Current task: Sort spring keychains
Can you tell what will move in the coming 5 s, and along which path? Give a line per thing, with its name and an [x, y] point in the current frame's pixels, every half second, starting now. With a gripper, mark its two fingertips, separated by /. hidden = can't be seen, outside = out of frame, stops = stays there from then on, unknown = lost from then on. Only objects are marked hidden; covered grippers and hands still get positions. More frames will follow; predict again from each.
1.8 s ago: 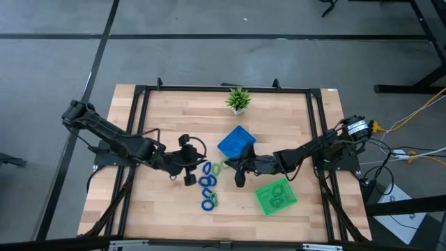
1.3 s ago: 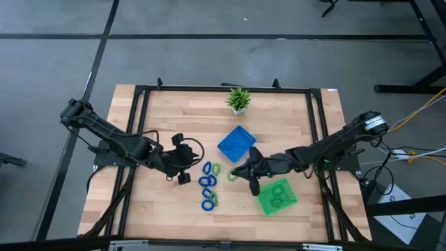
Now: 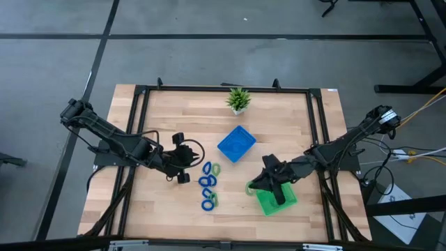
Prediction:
green spring keychain: [249, 188] [263, 196] stops
robot's left gripper: [199, 155]/[199, 157] [199, 155]/[199, 157] [199, 153]/[200, 154] [199, 153]/[200, 154] [199, 153]/[200, 154] [200, 153]/[200, 154] [199, 153]/[199, 154] [205, 159]/[205, 162] [206, 161]/[207, 167] [204, 160]/[206, 167] [205, 162]/[205, 162]
robot's right gripper: [249, 187]/[249, 186] [266, 197]/[267, 196] [276, 193]/[277, 192] [276, 194]/[278, 190] [269, 188]/[271, 184] [250, 170]/[252, 166] [241, 172]/[244, 167] stops

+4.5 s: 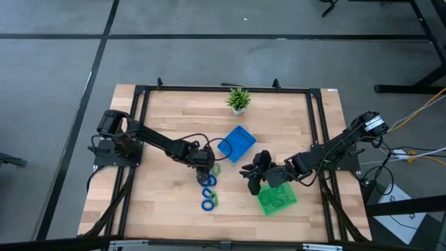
blue spring keychain: hidden hidden hidden [216, 154] [219, 154] [222, 155] [223, 155] [223, 156] [224, 155] [231, 149] [235, 144]
robot's left gripper: [204, 160]/[206, 167] [205, 162]/[205, 162] [207, 154]/[207, 154] [216, 150]/[216, 150] [219, 150]/[219, 150] [221, 152]/[222, 152] [222, 153]/[222, 154] [220, 154]/[221, 157] [215, 160]/[216, 166] [210, 179]/[210, 183] [208, 182]/[208, 187]
robot's right gripper: [240, 172]/[242, 168] [240, 172]/[242, 168] [238, 171]/[240, 166] [226, 165]/[228, 161] [223, 161]/[225, 156] [223, 159]/[225, 155] [223, 159]/[224, 157] [224, 161]/[224, 160] [225, 158]/[225, 157] [230, 148]/[231, 147] [236, 141]/[237, 140]

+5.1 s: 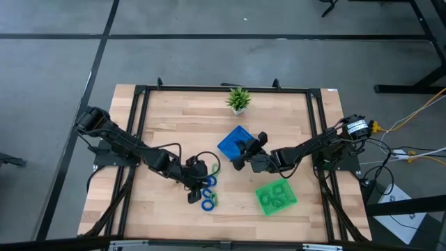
blue spring keychain: [204, 181] [204, 181] [204, 181] [204, 181] [204, 181] [204, 181] hidden hidden [202, 167] [203, 161] [210, 162]
robot's left gripper: [208, 182]/[208, 186] [208, 180]/[209, 184] [207, 180]/[208, 184] [203, 177]/[203, 181] [203, 175]/[203, 180] [203, 174]/[203, 178] [202, 176]/[203, 177] [198, 174]/[198, 174] [200, 167]/[200, 168] [202, 156]/[202, 157] [207, 157]/[207, 158]
robot's right gripper: [236, 141]/[237, 140] [233, 144]/[236, 141] [229, 149]/[233, 145] [223, 165]/[225, 160] [224, 170]/[225, 164] [224, 171]/[225, 165] [224, 172]/[226, 166] [224, 172]/[226, 166] [224, 171]/[225, 165] stops

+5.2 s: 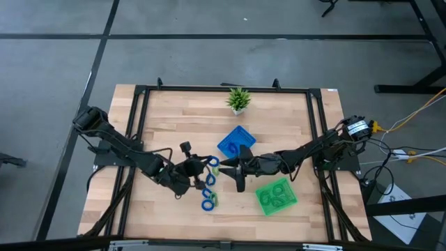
blue spring keychain: [213, 162] [214, 161] [215, 161] [217, 161] [220, 161] [222, 161] [231, 149] [237, 142] stops
robot's left gripper: [212, 157]/[212, 157] [212, 157]/[212, 158] [214, 159]/[214, 160] [214, 158]/[215, 161] [214, 156]/[217, 165] [214, 161]/[217, 171] [213, 172]/[214, 183] [207, 179]/[208, 189] [207, 178]/[208, 189] [205, 173]/[206, 183] [205, 170]/[208, 179]
robot's right gripper: [219, 170]/[220, 163] [218, 163]/[220, 157] [219, 161]/[220, 158] [220, 160]/[220, 160] [221, 161]/[221, 161] [224, 157]/[225, 156] [232, 146]/[232, 145] [236, 138]/[237, 137] [232, 140]/[236, 135] [222, 159]/[225, 153] [223, 182]/[224, 175]

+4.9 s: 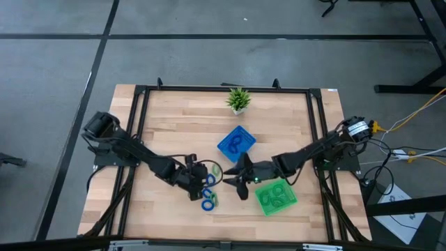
blue spring keychain: [210, 180] [210, 181] [211, 183] hidden [198, 165] [185, 145] [181, 133] [193, 141] [198, 141] [202, 140] [207, 140]
robot's left gripper: [205, 172]/[207, 182] [208, 172]/[211, 180] [209, 174]/[211, 181] [205, 171]/[205, 171] [197, 160]/[197, 161] [184, 140]/[184, 141] [177, 128]/[177, 129] [193, 139]/[193, 139] [196, 136]/[197, 137] [200, 137]/[201, 138] [207, 137]/[208, 138]
robot's right gripper: [223, 180]/[224, 173] [224, 183]/[226, 176] [225, 183]/[226, 176] [225, 183]/[226, 176] [225, 183]/[226, 175] [224, 180]/[226, 173] [224, 175]/[226, 168] [224, 173]/[226, 167] [222, 173]/[224, 166] [221, 169]/[223, 162] [220, 164]/[223, 157]

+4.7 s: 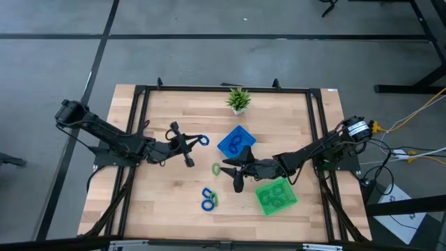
blue spring keychain: [203, 140] [209, 140] [213, 140] [214, 143] [216, 146] [216, 147] [217, 147] [217, 150] [218, 154] stops
robot's left gripper: [202, 136]/[202, 137] [210, 137]/[210, 137] [212, 137]/[212, 137] [213, 140]/[213, 140] [214, 142]/[215, 143] [215, 143]/[215, 144] [214, 142]/[215, 145] [207, 135]/[211, 143] [194, 142]/[195, 149] [200, 148]/[200, 153] [190, 149]/[190, 152]
robot's right gripper: [220, 167]/[223, 161] [220, 160]/[223, 154] [219, 151]/[222, 146] [217, 149]/[220, 143] [217, 145]/[220, 140] [218, 145]/[219, 141] [218, 146]/[218, 146] [219, 148]/[219, 148] [219, 152]/[219, 152] [221, 157]/[221, 156] [221, 157]/[221, 156]

